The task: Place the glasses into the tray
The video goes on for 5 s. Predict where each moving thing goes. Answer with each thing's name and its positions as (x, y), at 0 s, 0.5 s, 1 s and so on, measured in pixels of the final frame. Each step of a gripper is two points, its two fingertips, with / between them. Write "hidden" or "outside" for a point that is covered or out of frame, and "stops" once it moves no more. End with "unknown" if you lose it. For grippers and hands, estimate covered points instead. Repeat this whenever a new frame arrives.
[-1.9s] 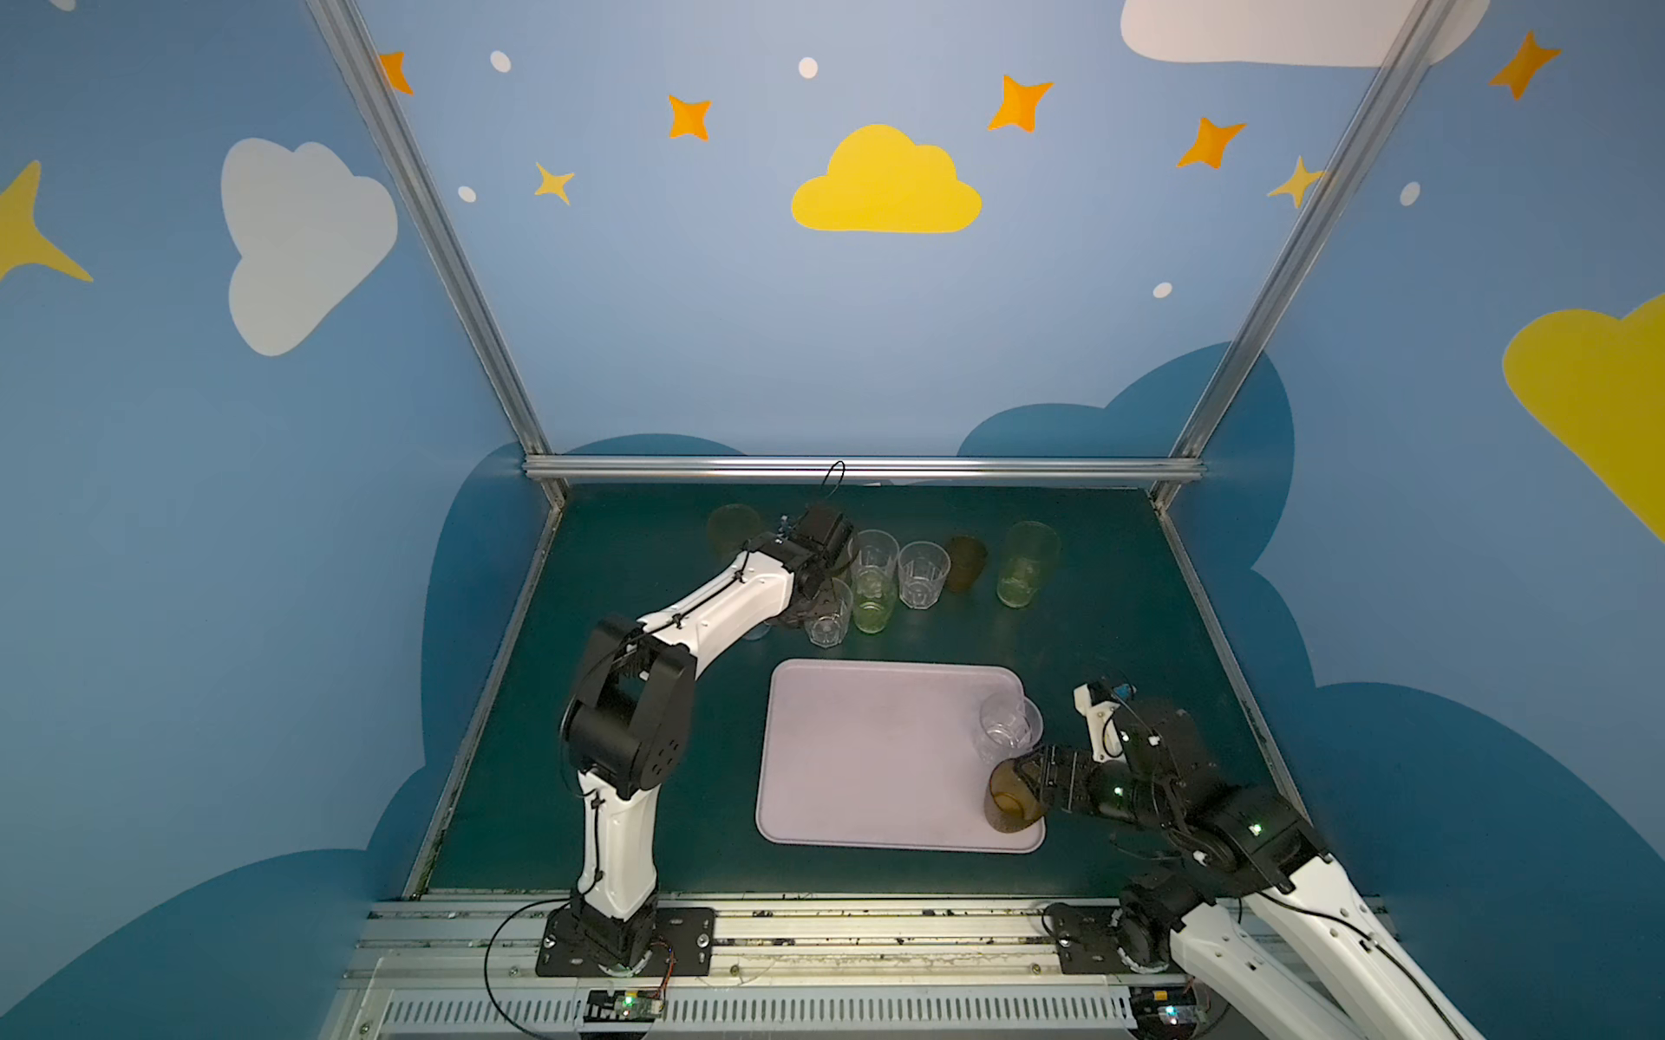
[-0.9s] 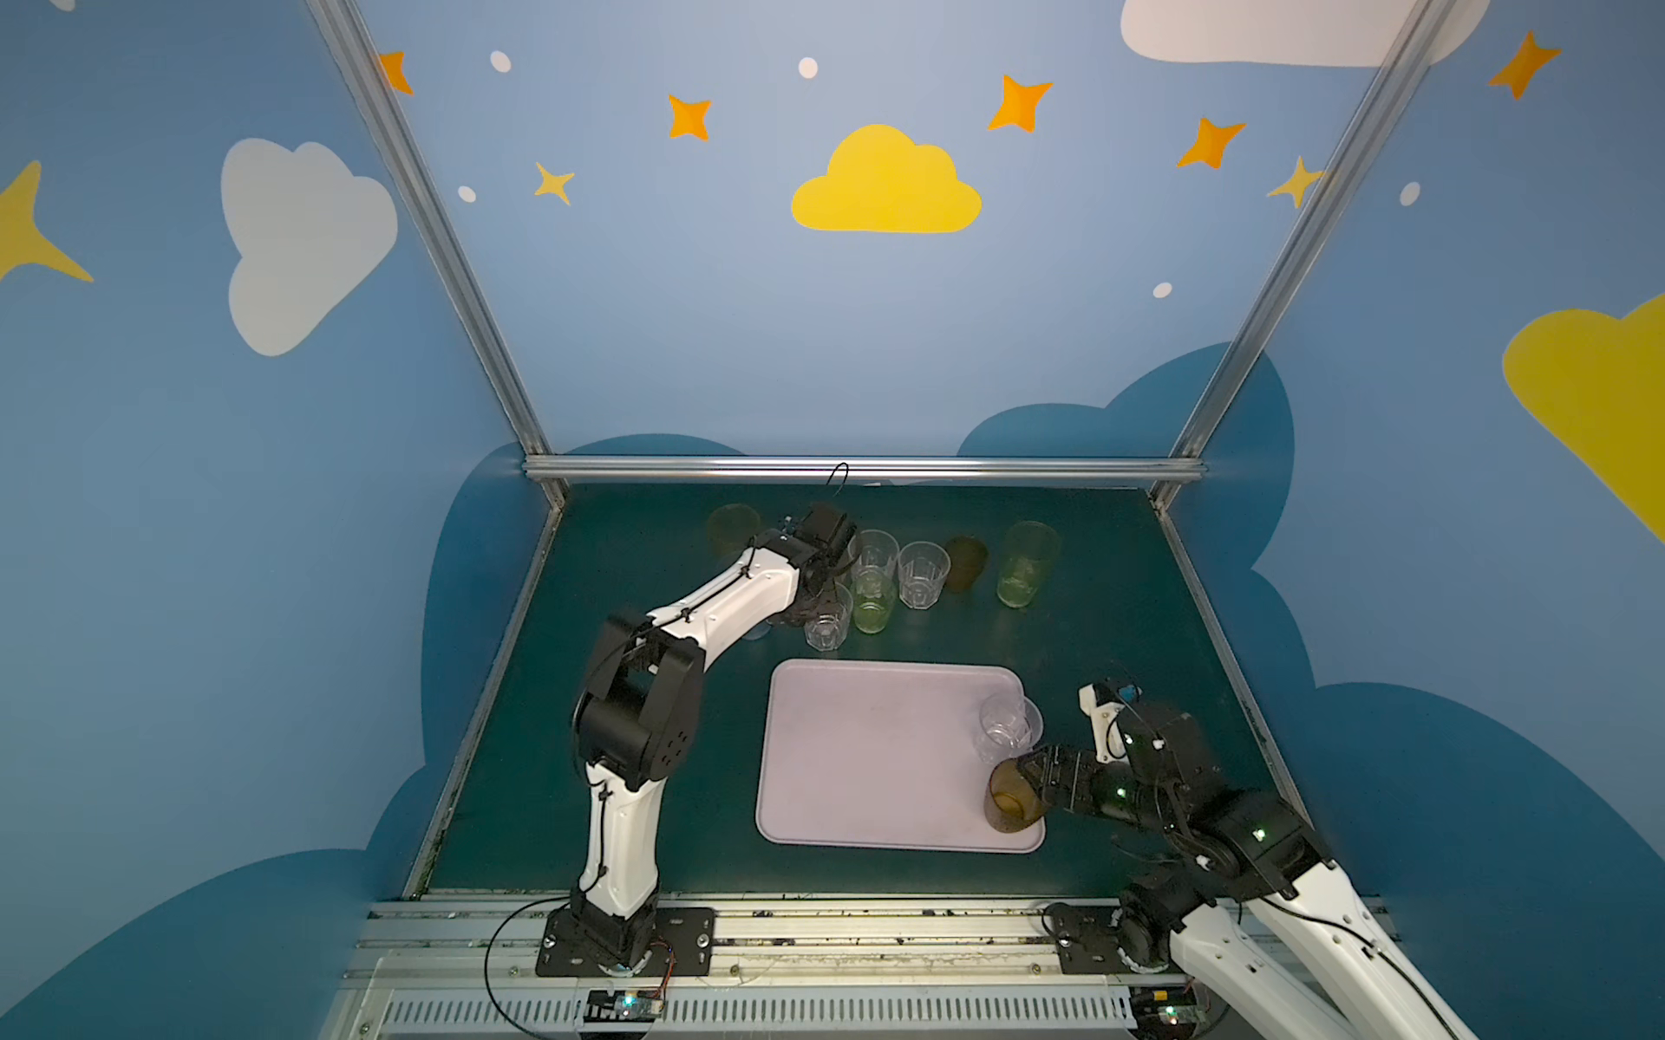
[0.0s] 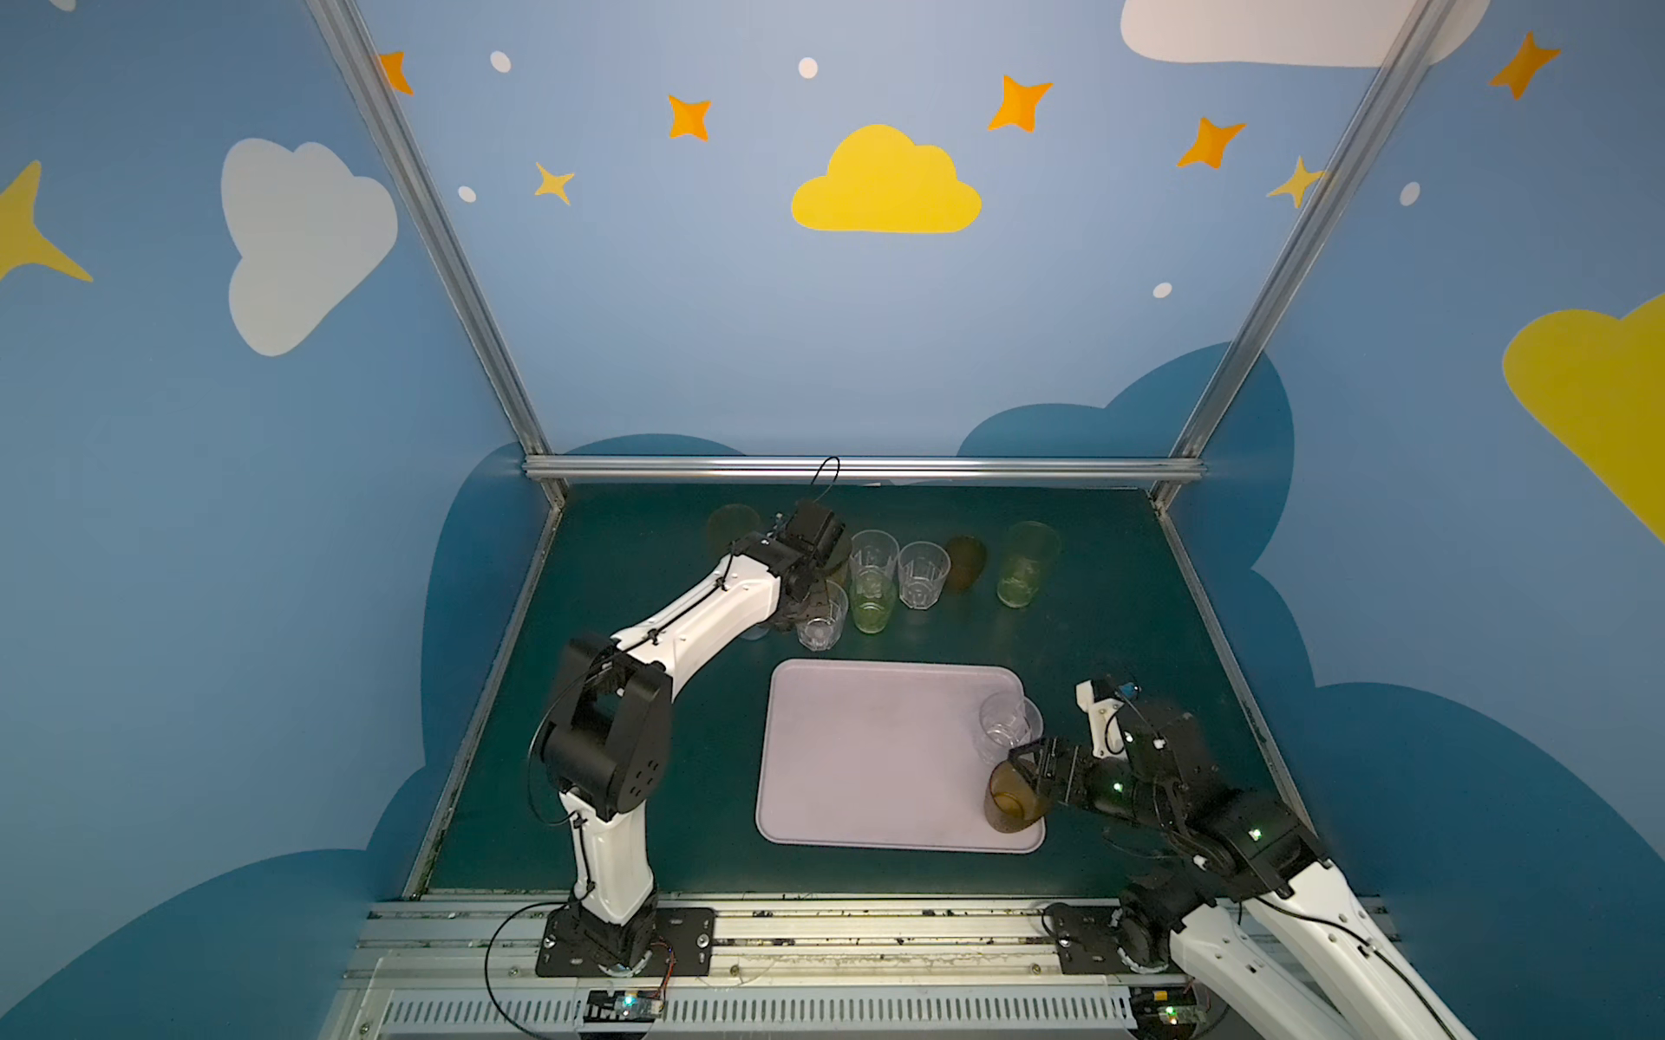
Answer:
small clear faceted glass: (822, 614) (818, 620) (825, 645) (840, 681) (877, 747) (915, 794) (935, 814) (943, 810) (948, 802) stops
left gripper: (812, 608)/(801, 614) (807, 617)/(797, 623) (814, 645)/(806, 655) (828, 683)/(820, 696) (861, 747)/(853, 759) (899, 788)/(891, 798) (919, 804)/(909, 814) (929, 801)/(920, 811) (936, 796)/(928, 806) (942, 792)/(934, 803) (946, 781)/(937, 805)

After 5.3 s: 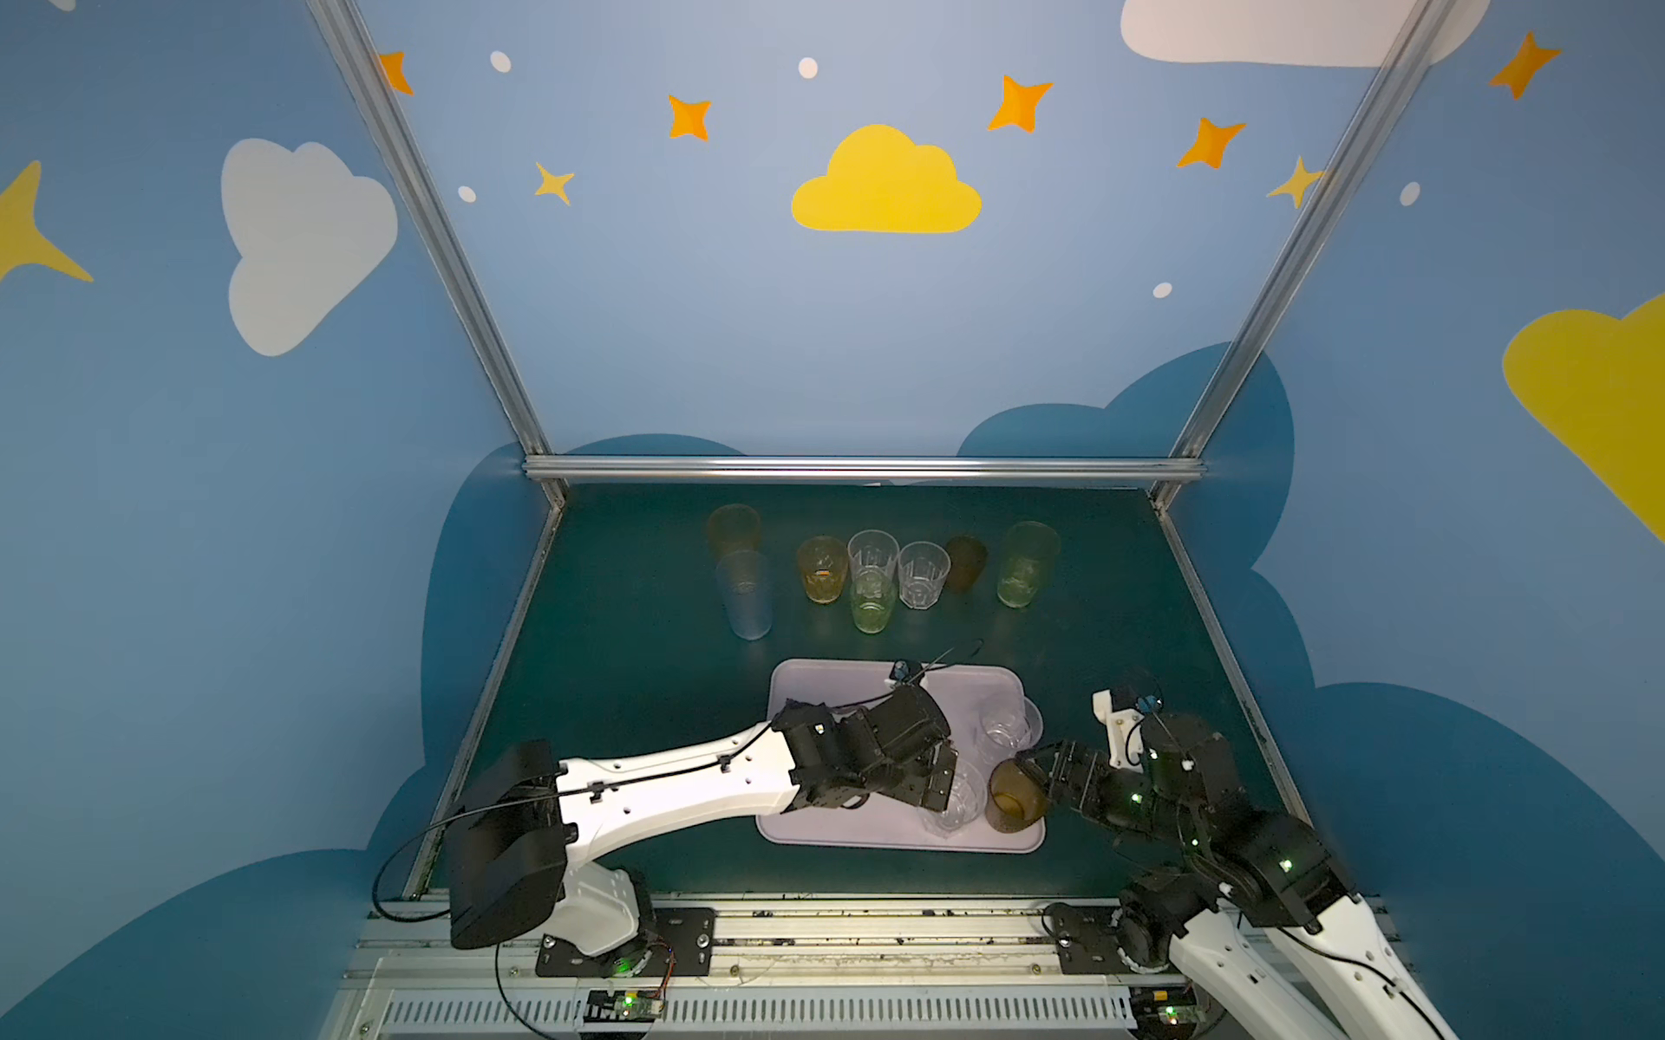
small green glass: (871, 603) (871, 603) (871, 603) (871, 603) (871, 603) (871, 603) (871, 603) (871, 603) (866, 606) (866, 617) (903, 641)
left gripper: (955, 762)/(944, 809) (922, 747)/(912, 796) (857, 737)/(845, 788) (800, 736)/(787, 786) (809, 740)/(792, 789) (812, 741)/(794, 789) (811, 741)/(794, 787) (809, 739)/(794, 786) (809, 738)/(794, 785) (809, 738)/(794, 785) (827, 738)/(804, 784)
right gripper: (1015, 754)/(1041, 798) (996, 719)/(1024, 757) (952, 657)/(980, 686) (908, 598)/(933, 622) (892, 586)/(914, 610) (884, 582)/(901, 606) (881, 586)/(897, 605) (880, 592)/(893, 604) (877, 601)/(890, 609) (877, 612)/(890, 622) (918, 640)/(926, 653)

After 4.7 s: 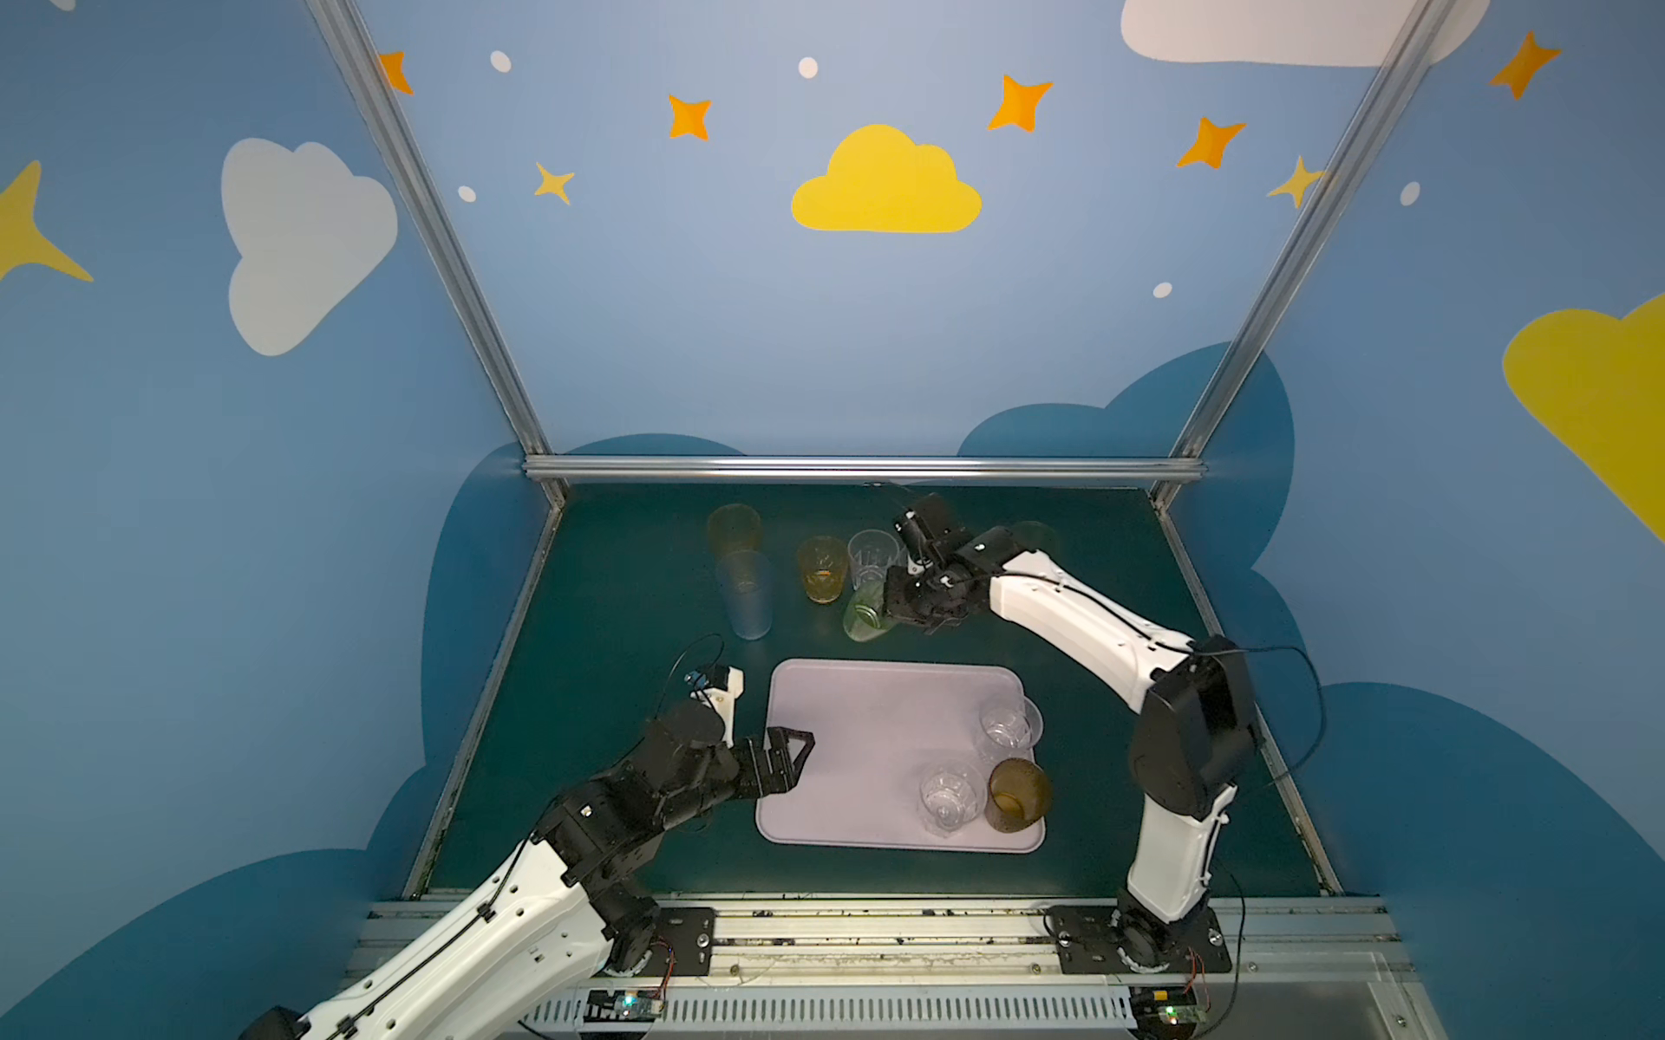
small green glass: (869, 611) (925, 661) (941, 686) (947, 705) (939, 712) (940, 718) stops
left gripper: (814, 738)/(794, 785) (836, 738)/(811, 783) (848, 731)/(822, 777) (858, 723)/(832, 770) (853, 725)/(827, 772) (851, 727)/(826, 773) (848, 728)/(825, 775) (848, 728)/(825, 775) (848, 728)/(825, 775) (848, 721)/(826, 769) (848, 683)/(836, 727)
right gripper: (884, 608)/(895, 619) (941, 660)/(947, 675) (953, 686)/(961, 701) (955, 705)/(965, 720) (942, 712)/(955, 731) (943, 716)/(957, 733) (944, 720)/(960, 736) (942, 724)/(959, 739) (938, 723)/(957, 742) (935, 707)/(951, 737) (931, 698)/(943, 739)

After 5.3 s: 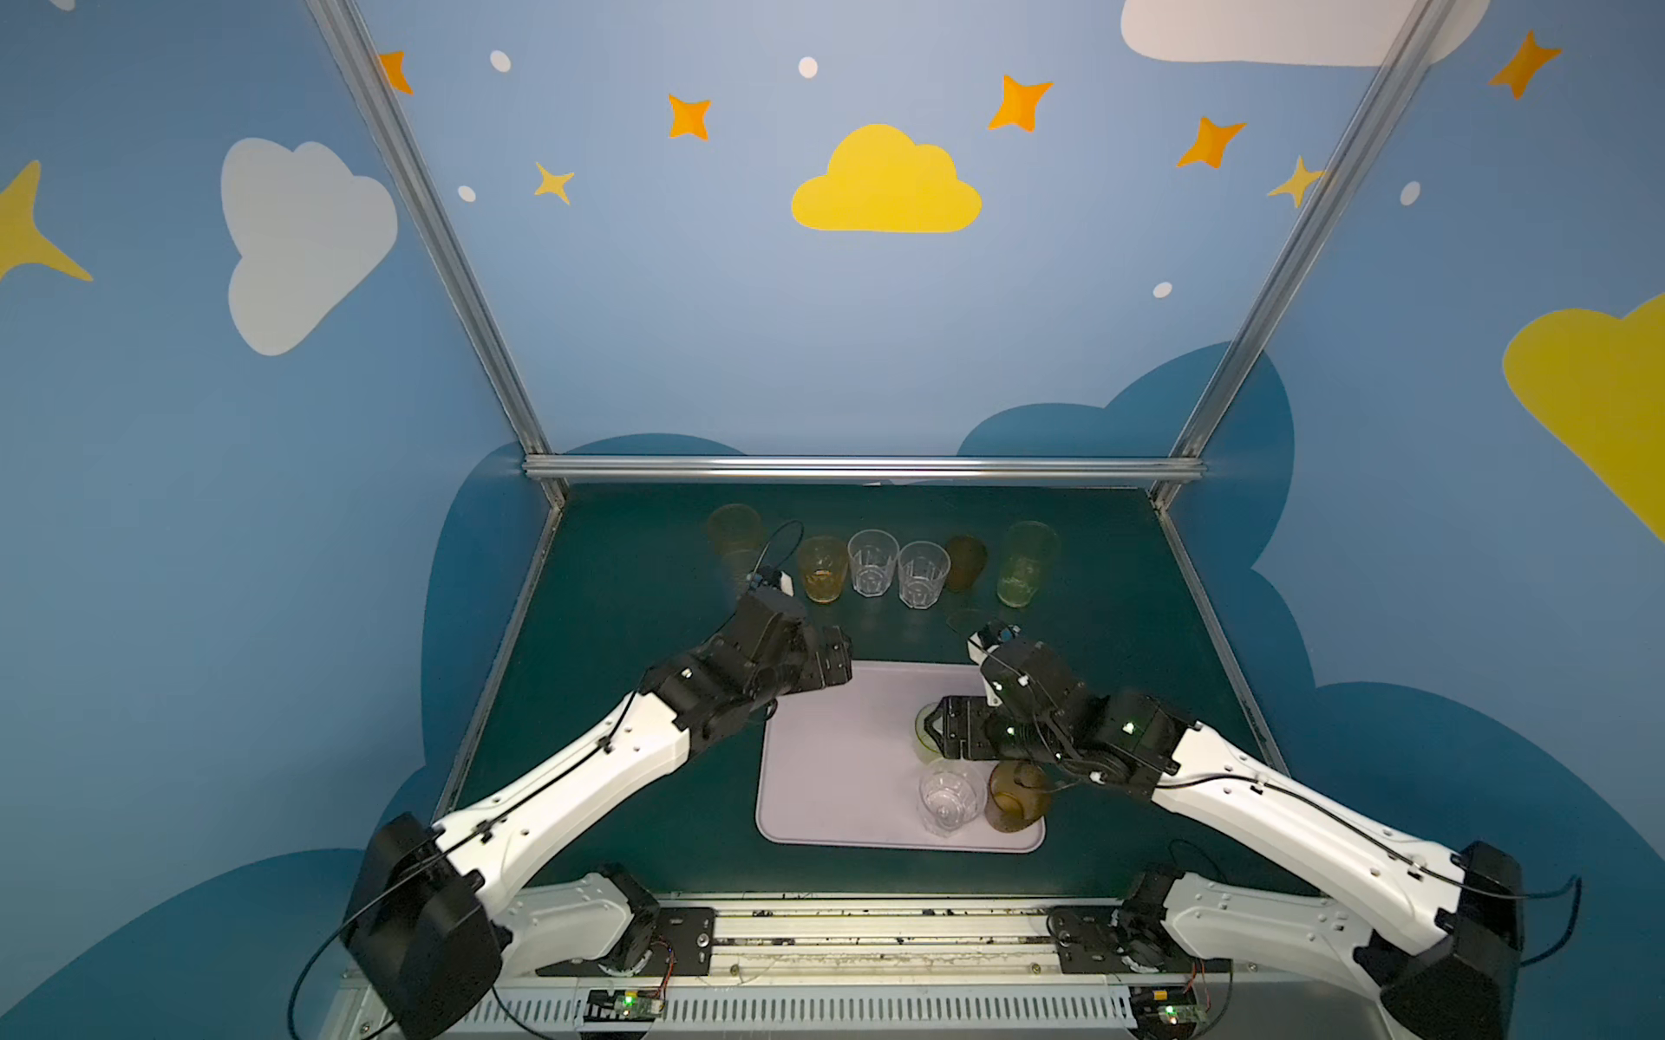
left gripper: (848, 642)/(848, 679) (872, 597)/(868, 629) (856, 558)/(849, 588) (840, 547)/(827, 573) (833, 548)/(814, 569) (828, 550)/(807, 567) (825, 553)/(805, 567) (819, 556)/(804, 566) (813, 554)/(802, 563) stops
right gripper: (926, 715)/(944, 757) (956, 745)/(986, 789) (981, 753)/(1010, 800) (998, 757)/(1026, 804) (1008, 757)/(1035, 805) stops

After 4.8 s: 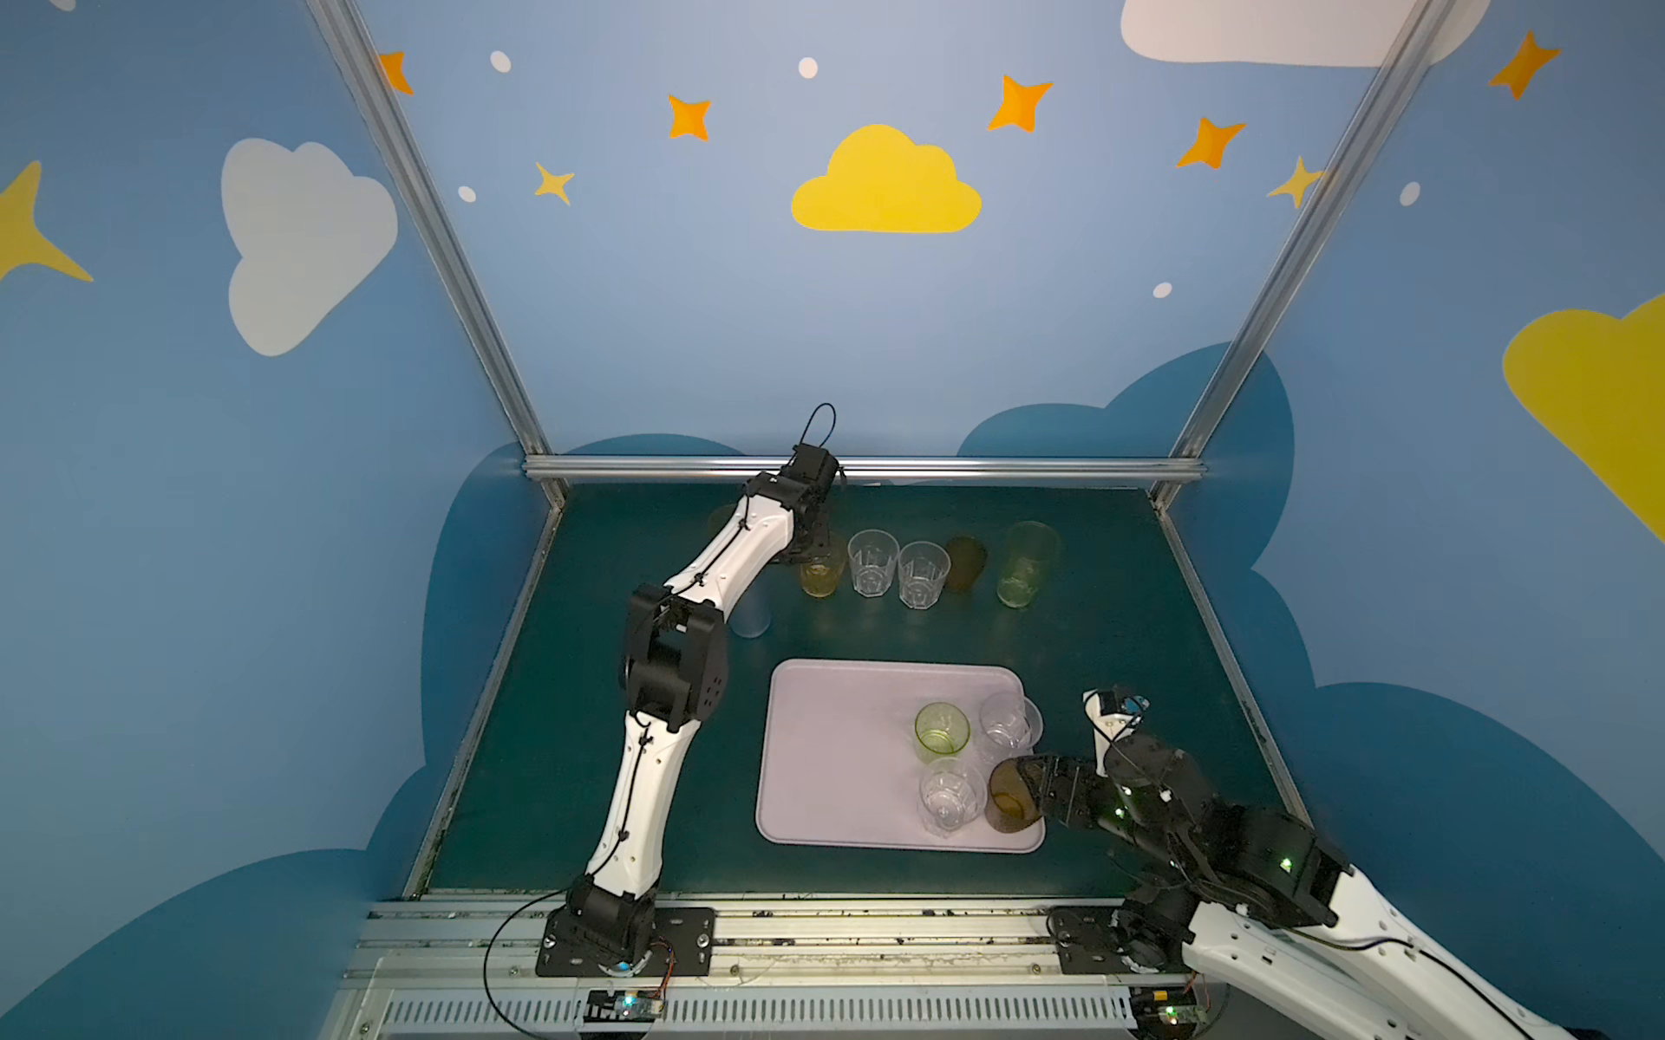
small amber glass: (820, 562) (816, 545) (806, 536) (805, 587) (798, 644) (798, 716) (823, 765) (857, 785) (875, 792) stops
left gripper: (809, 551)/(799, 559) (803, 538)/(793, 545) (793, 531)/(783, 539) (790, 583)/(782, 596) (781, 643)/(774, 660) (781, 717)/(775, 734) (809, 765)/(800, 781) (844, 783)/(834, 797) (864, 787)/(854, 800) (875, 783)/(860, 808) (843, 753)/(836, 806)

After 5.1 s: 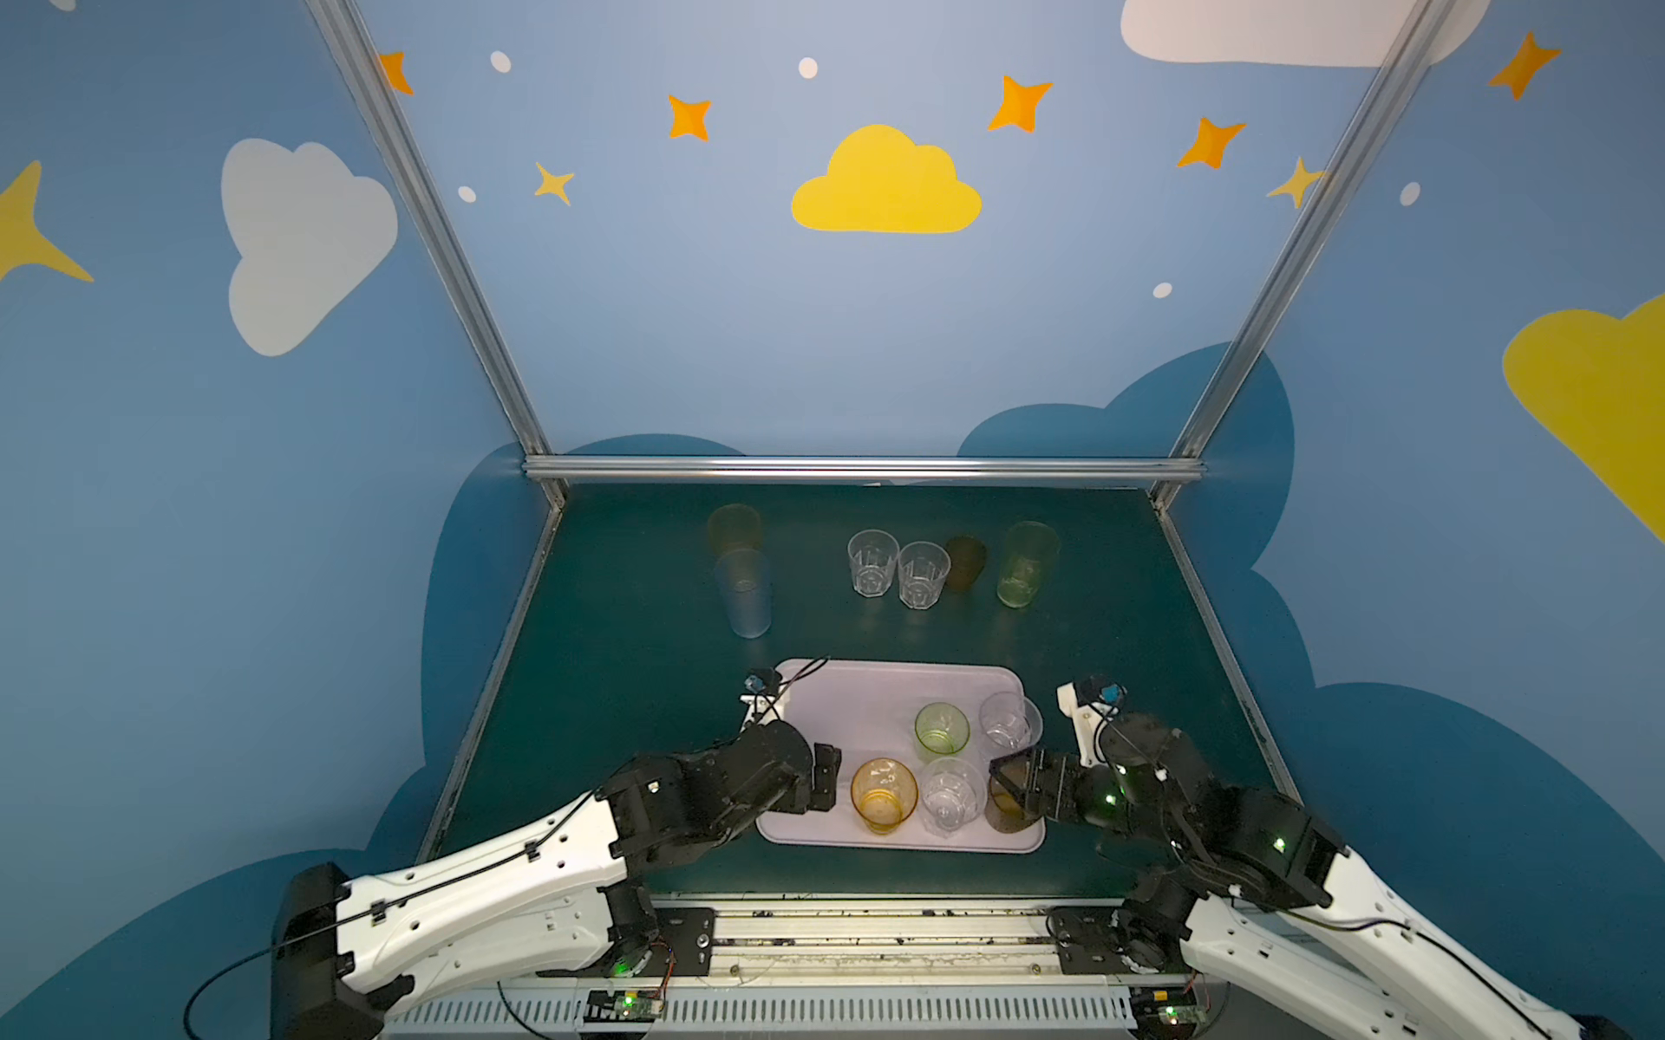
clear faceted tumbler: (921, 575) (921, 575) (921, 575) (921, 575) (921, 575) (918, 578) (911, 585) (911, 583) (913, 584) (919, 605) (929, 608)
left gripper: (838, 749)/(832, 806) (826, 752)/(816, 811) (820, 755)/(805, 816) (815, 760)/(799, 821) stops
right gripper: (991, 762)/(1020, 806) (951, 671)/(976, 705) (931, 595)/(955, 623) (933, 565)/(954, 591) (931, 559)/(948, 583) (931, 563)/(945, 582) (929, 567)/(939, 580) (929, 567)/(939, 580) (929, 568)/(940, 581) (935, 590)/(945, 603) (947, 595)/(957, 608)

